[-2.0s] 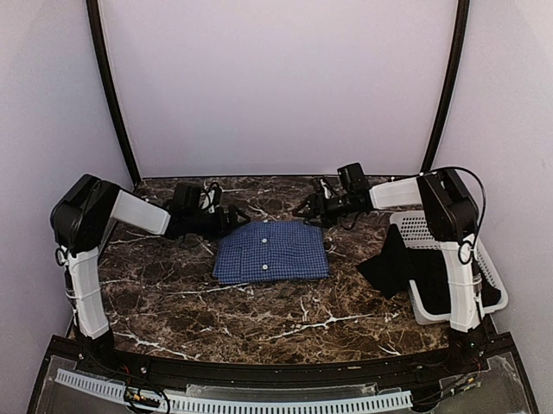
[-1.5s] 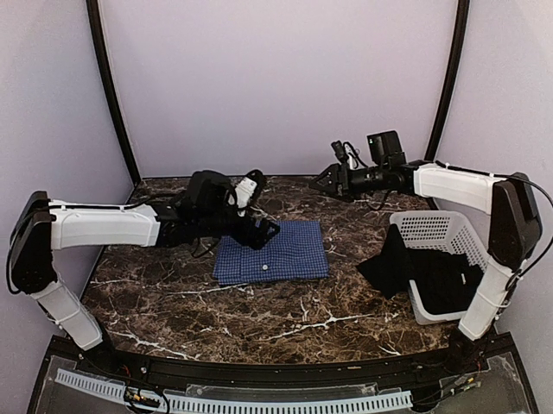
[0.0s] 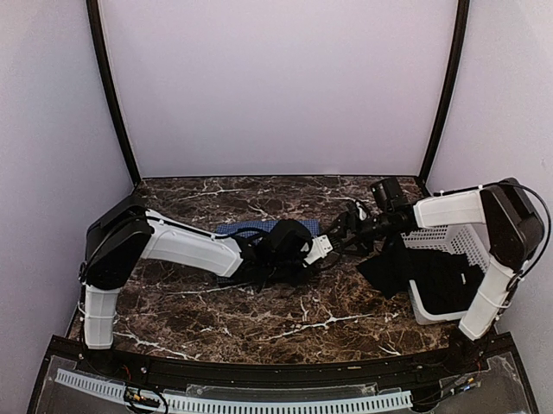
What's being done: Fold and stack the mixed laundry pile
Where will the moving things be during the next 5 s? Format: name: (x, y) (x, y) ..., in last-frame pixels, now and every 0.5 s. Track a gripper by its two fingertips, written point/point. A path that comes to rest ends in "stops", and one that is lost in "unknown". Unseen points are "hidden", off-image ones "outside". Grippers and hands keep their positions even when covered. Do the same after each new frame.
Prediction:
blue checked shirt: (272, 253) (272, 253) (272, 252) (270, 252) (270, 252) (293, 234) (369, 183) (393, 169) (327, 216) (289, 238) (286, 239)
robot's left gripper: (313, 259)/(313, 260) (308, 252)/(309, 253) (305, 249)/(305, 250) (301, 249)/(302, 249) (304, 247)/(304, 248) (281, 232)/(299, 253) (249, 227)/(271, 244) (239, 228)/(262, 244) (204, 209)/(230, 217) (177, 203)/(202, 202) (248, 225)/(267, 225)
robot's right gripper: (323, 236)/(337, 250) (309, 237)/(323, 255) (302, 240)/(315, 260) (295, 239)/(303, 255) (296, 240)/(299, 247) (302, 233)/(302, 233) (359, 182)/(360, 182) (382, 151)/(383, 150) (295, 233)/(295, 232) (236, 249)/(257, 232) (301, 179)/(315, 178)

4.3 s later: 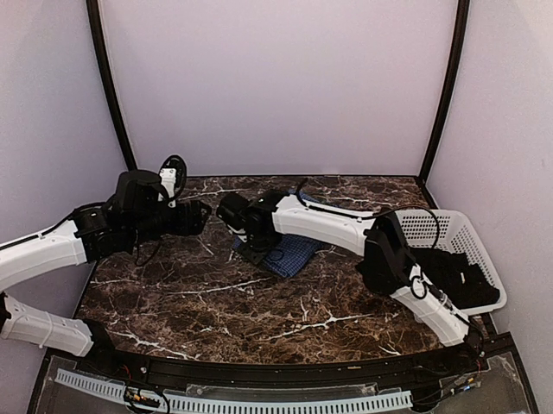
robot's left gripper: (184, 208)/(210, 209) (222, 210)/(242, 209) (267, 257)/(283, 257) (222, 246)/(238, 244) (225, 220)/(239, 218) (225, 228)/(238, 226) (222, 228)/(234, 226) (224, 230)/(234, 228) (230, 220)/(238, 218) (230, 227)/(238, 226) (234, 224)/(234, 224)
robot's right gripper: (254, 260)/(267, 245) (291, 164)/(308, 162) (300, 215)/(311, 214) (301, 246)/(315, 244) (286, 218)/(301, 215) (325, 214)/(334, 213) (313, 221)/(320, 220) (316, 221)/(316, 221) stops

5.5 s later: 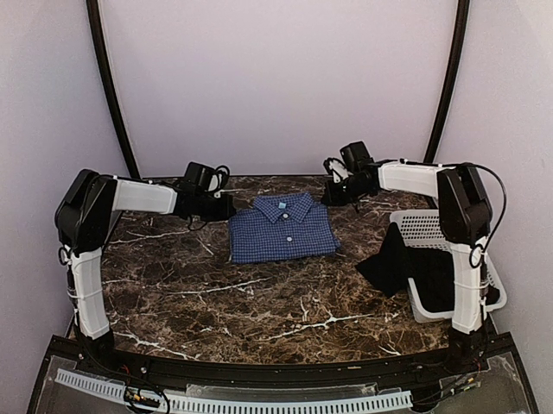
blue checked shirt: (283, 230) (282, 230) (282, 230) (286, 228) (317, 213) (351, 201) (371, 197) (383, 194) stops
robot's left gripper: (233, 212)/(234, 212) (230, 219)/(236, 218) (196, 197)/(220, 191) (186, 209)/(213, 203) (184, 205)/(211, 198) (179, 202)/(207, 194) (176, 197)/(204, 190) (175, 196)/(204, 189) (171, 183)/(200, 176) (179, 186)/(206, 178) (181, 188)/(208, 179)
robot's right gripper: (323, 202)/(323, 202) (318, 209)/(327, 209) (287, 179)/(306, 176) (264, 238)/(282, 232) (312, 217)/(329, 213) (337, 208)/(352, 203) (361, 203)/(377, 199) (373, 201)/(390, 196) (382, 145)/(406, 138) (398, 191)/(426, 191) (430, 247)/(455, 257)

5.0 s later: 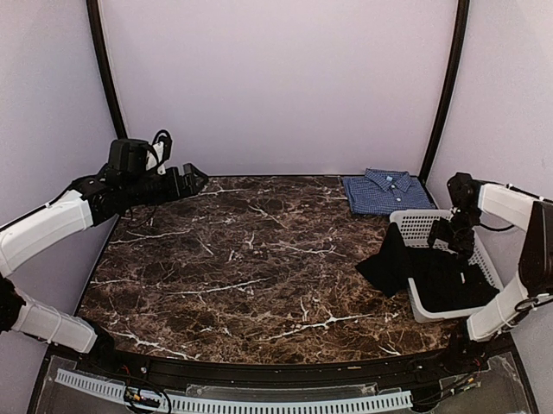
black T-shirt: (425, 274) (425, 274) (405, 226) (356, 145) (278, 223) (224, 289) stops
robot's left gripper: (181, 188)/(208, 179) (180, 189)/(207, 180) (178, 189)/(206, 179) (169, 194)/(198, 184) (137, 182)/(165, 166) (153, 212)/(181, 201) (152, 272)/(172, 262) (158, 306)/(173, 294) (158, 312)/(168, 302) (159, 319)/(167, 311) (163, 295)/(169, 290)
robot's right gripper: (430, 247)/(455, 257) (435, 260)/(447, 264) (457, 161)/(458, 162) (346, 71)/(347, 71) (307, 120)/(322, 125) (314, 193)/(332, 194) (288, 234)/(304, 229) (283, 241)/(298, 237) (283, 242)/(298, 238) (290, 231)/(306, 227) (305, 238)/(321, 235)

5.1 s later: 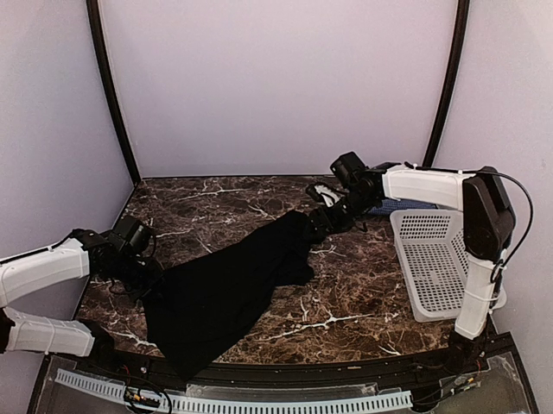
black T-shirt: (224, 289) (224, 289) (224, 289) (217, 281) (216, 277) (235, 245) (264, 191) (271, 171) (256, 225) (249, 260) (247, 266)
robot's left gripper: (163, 296)/(170, 289) (160, 307)/(167, 300) (163, 295)/(163, 294) (145, 231)/(145, 230) (146, 230)/(147, 229) (144, 197)/(144, 197) (128, 126)/(129, 126) (83, 85)/(83, 84) (140, 136)/(140, 136) (145, 179)/(159, 163) (168, 218)/(181, 208)
robot's right gripper: (305, 237)/(321, 234) (307, 235)/(322, 232) (311, 233)/(327, 231) (308, 255)/(322, 253) (296, 262)/(304, 261) (324, 183)/(325, 183) (368, 115)/(368, 114) (402, 49)/(403, 48) (337, 102)/(338, 102) (321, 147)/(345, 137) (307, 200)/(326, 193)

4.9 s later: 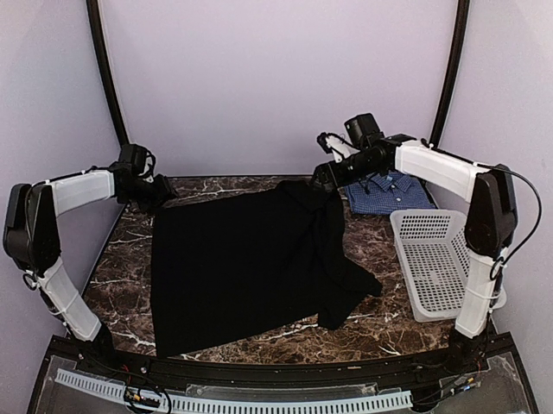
black T-shirt: (247, 266) (247, 265) (246, 265) (246, 265) (244, 263) (227, 259) (209, 258) stops
robot's left gripper: (165, 206)/(178, 195) (161, 243)/(171, 235) (134, 220)/(141, 214) (167, 227)/(178, 221) (163, 253)/(185, 243) (142, 242)/(162, 232) (146, 229)/(170, 221) (159, 220)/(183, 212) (162, 226)/(186, 217) stops
robot's right gripper: (309, 186)/(330, 179) (306, 224)/(325, 217) (317, 227)/(336, 222) (318, 228)/(335, 224) (317, 228)/(334, 224) (318, 227)/(335, 223) (310, 232)/(323, 230) (299, 215)/(312, 214) (302, 205)/(312, 204) (320, 199)/(320, 199) (315, 193)/(323, 193)

